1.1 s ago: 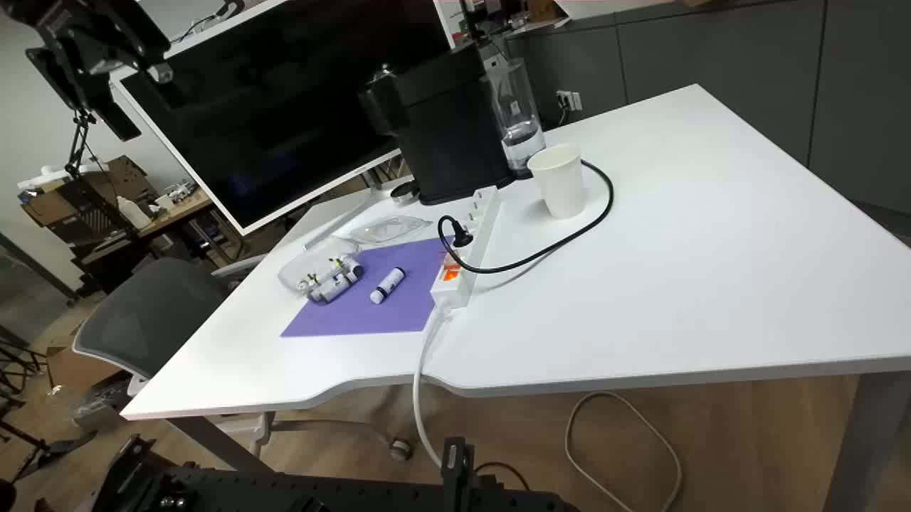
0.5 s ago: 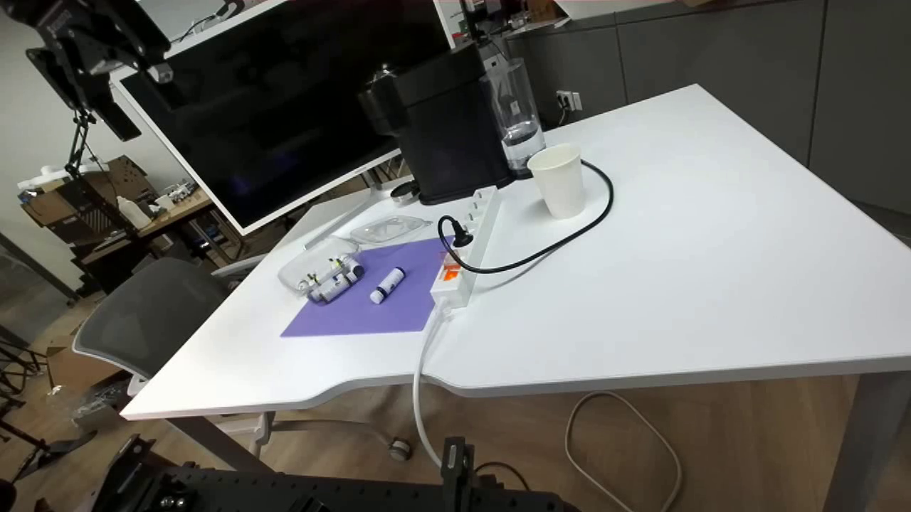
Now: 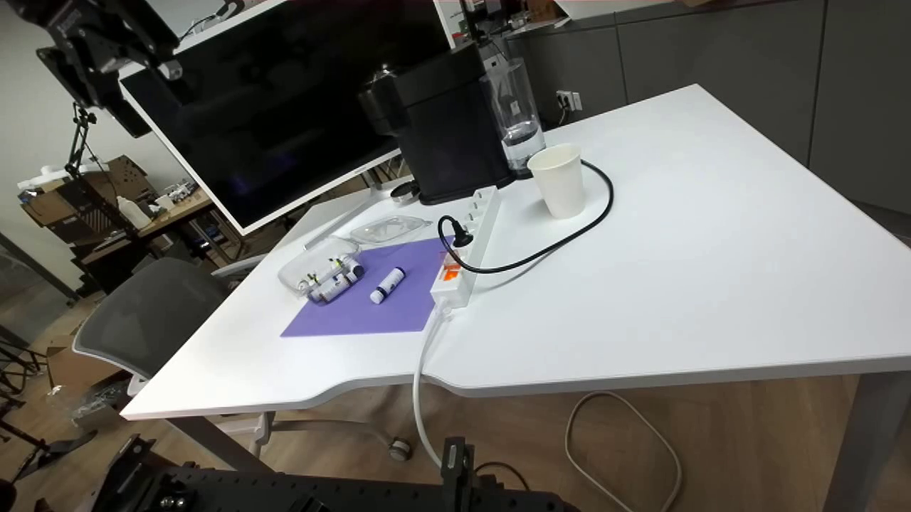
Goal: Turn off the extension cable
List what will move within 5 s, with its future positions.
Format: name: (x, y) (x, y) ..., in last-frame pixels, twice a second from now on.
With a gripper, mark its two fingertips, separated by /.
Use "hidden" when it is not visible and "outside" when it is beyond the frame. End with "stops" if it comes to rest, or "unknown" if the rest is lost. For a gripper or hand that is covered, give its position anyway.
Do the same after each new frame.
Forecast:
gripper: (190, 103)/(146, 132) (296, 134)/(253, 159) (390, 213)/(342, 227) (413, 220)/(365, 233) (431, 250)/(392, 258) (443, 263)/(428, 267) (442, 264)/(441, 264) (448, 269)/(448, 269) stops

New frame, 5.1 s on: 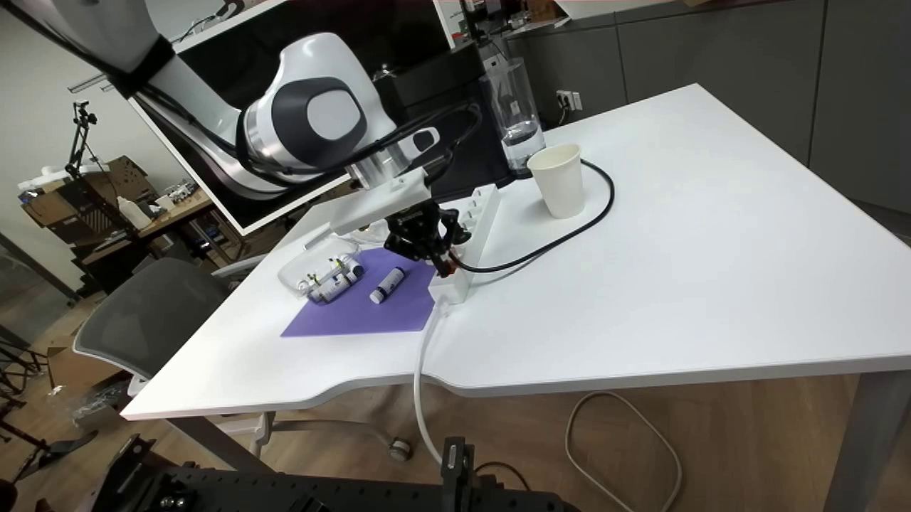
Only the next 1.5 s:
gripper: (448, 272)/(448, 272) (449, 272)/(448, 272) (442, 269)/(441, 269) (410, 211)/(401, 215)

